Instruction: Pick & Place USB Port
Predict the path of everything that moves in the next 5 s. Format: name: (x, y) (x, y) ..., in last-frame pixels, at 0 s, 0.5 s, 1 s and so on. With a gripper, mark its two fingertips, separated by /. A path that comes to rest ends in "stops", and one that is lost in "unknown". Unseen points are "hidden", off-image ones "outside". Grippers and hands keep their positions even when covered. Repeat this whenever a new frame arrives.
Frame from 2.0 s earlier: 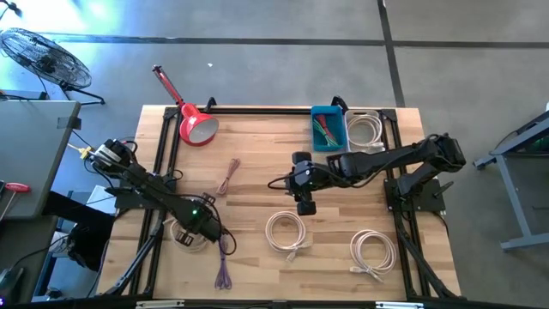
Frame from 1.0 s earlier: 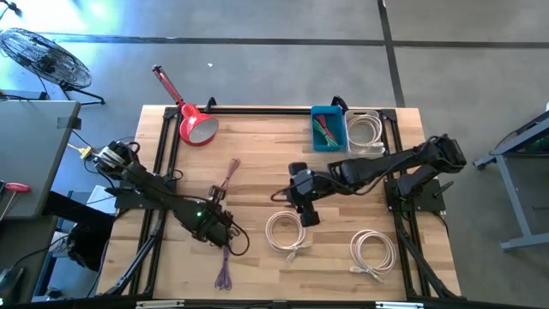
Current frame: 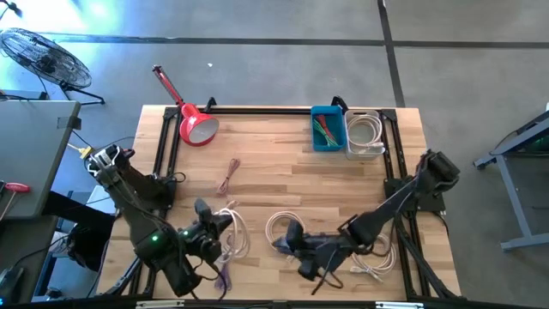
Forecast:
white coiled cable: (231, 234) (235, 242) (235, 243) (235, 244) (235, 244) (234, 244) (241, 242) (245, 239) (250, 232) (260, 208) (297, 155)
robot's left gripper: (235, 216)/(235, 216) (240, 226)/(240, 226) (240, 226)/(240, 226) (240, 227)/(240, 228) (240, 228)/(240, 228) (240, 228)/(240, 228) (249, 225)/(249, 225) (257, 224)/(257, 224) (256, 219)/(256, 222) (240, 202)/(240, 204) (222, 198)/(222, 201)
robot's right gripper: (278, 249)/(273, 244) (262, 250)/(259, 247) (256, 245)/(254, 243) (252, 242)/(250, 240) (251, 245)/(249, 242) (250, 245)/(248, 242) (248, 244)/(247, 242) (250, 239)/(249, 238) (251, 231)/(251, 230) (262, 210)/(262, 209) (292, 165)/(293, 164)

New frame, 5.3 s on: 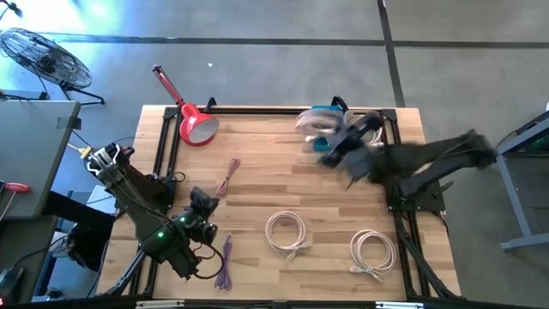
white coiled cable: (319, 123) (364, 115) (364, 132) stops
robot's left gripper: (219, 199)/(218, 203) (219, 199)/(219, 202) (220, 199)/(219, 202) (220, 199)/(219, 202) (220, 199)/(219, 202) (220, 201)/(219, 204) (213, 183)/(214, 187) (210, 157)/(211, 160) (214, 159)/(214, 163) (214, 167)/(214, 171) (231, 175)/(231, 179)
robot's right gripper: (333, 120)/(335, 119) (378, 113)/(381, 112) (375, 124)/(377, 123) (369, 133)/(371, 132) (361, 129)/(369, 125) (368, 123)/(377, 118) (353, 130)/(361, 124) (334, 147)/(339, 139) (330, 155)/(335, 146) stops

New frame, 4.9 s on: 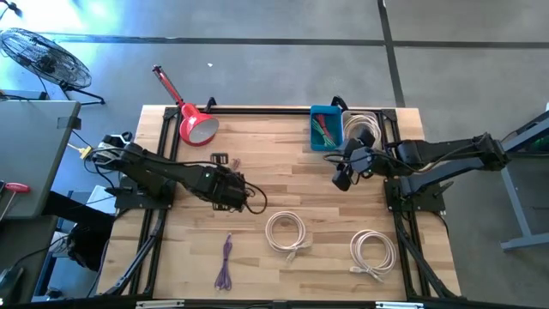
robot's left gripper: (228, 173)/(228, 177) (244, 179)/(244, 183) (250, 178)/(250, 182) (254, 178)/(254, 182) (253, 199)/(251, 202) (253, 197)/(250, 200) (255, 202)/(253, 206) (260, 198)/(258, 202) (260, 193)/(255, 204) (262, 189)/(254, 210) (263, 183)/(257, 205)
robot's right gripper: (329, 160)/(335, 150) (328, 165)/(333, 155) (328, 165)/(333, 156) (328, 165)/(333, 156) (328, 165)/(333, 156) (329, 165)/(334, 156) (329, 165)/(334, 156) (329, 165)/(334, 156) (325, 168)/(330, 159) (324, 172)/(328, 162) (324, 174)/(329, 164)

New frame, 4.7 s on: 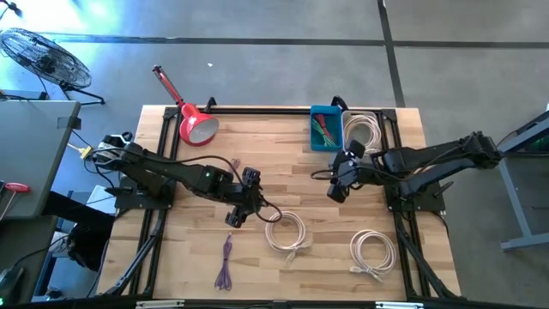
robot's left gripper: (262, 189)/(254, 210) (262, 177)/(258, 199) (265, 182)/(260, 204) (251, 174)/(247, 195) (237, 166)/(235, 187) (227, 160)/(233, 179) (224, 157)/(235, 172) (225, 167)/(235, 181) (228, 169)/(239, 182) (229, 168)/(236, 179) (234, 172)/(235, 174)

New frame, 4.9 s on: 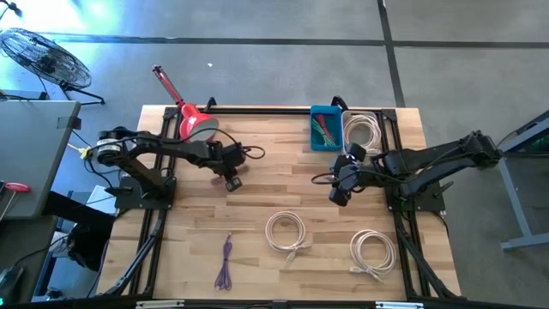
pink bundled cable: (230, 175) (250, 176) (273, 188) (272, 200) (275, 204) (277, 204) (277, 203) (285, 196) (310, 180) (323, 140) (324, 126)
robot's left gripper: (233, 173)/(233, 174) (254, 175)/(254, 176) (282, 188)/(282, 188) (280, 205)/(280, 206) (280, 207)/(279, 208) (282, 208)/(282, 209) (283, 207)/(282, 208) (286, 199)/(284, 204) (282, 197)/(280, 204) (276, 202)/(274, 208) (275, 202)/(272, 208)
robot's right gripper: (326, 178)/(330, 168) (326, 189)/(328, 178) (312, 216)/(310, 204) (289, 221)/(287, 209) (282, 218)/(281, 206) (280, 217)/(279, 205) (278, 204)/(278, 203) (285, 202)/(285, 202) (309, 180)/(309, 180) (323, 145)/(323, 145) (320, 114)/(320, 114)

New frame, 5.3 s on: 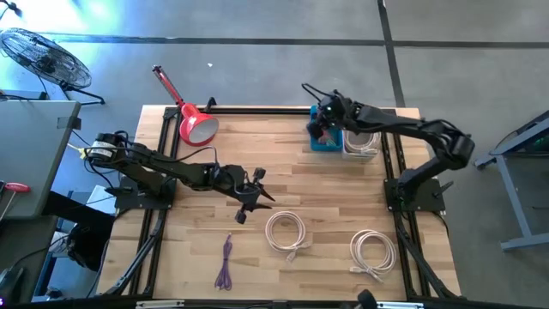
white coiled cable: (287, 233) (287, 233) (287, 233) (287, 233) (287, 233) (287, 233) (287, 233) (287, 233) (278, 229) (273, 219) (275, 215)
robot's left gripper: (275, 202)/(272, 209) (272, 204)/(269, 210) (271, 203)/(268, 209) (271, 203)/(268, 209) (272, 189)/(269, 204) (273, 204)/(271, 220) (275, 209)/(276, 224) (276, 212)/(276, 225) (276, 214)/(276, 216) (280, 199)/(279, 200) (279, 196)/(279, 198)
robot's right gripper: (318, 117)/(318, 117) (312, 121)/(315, 119) (302, 135)/(306, 131) (299, 155)/(302, 149) (296, 169)/(299, 162) (314, 178)/(317, 171) (320, 190)/(322, 183) (321, 196)/(323, 188) (321, 199)/(323, 191) (316, 231)/(316, 222) (307, 233)/(307, 224)

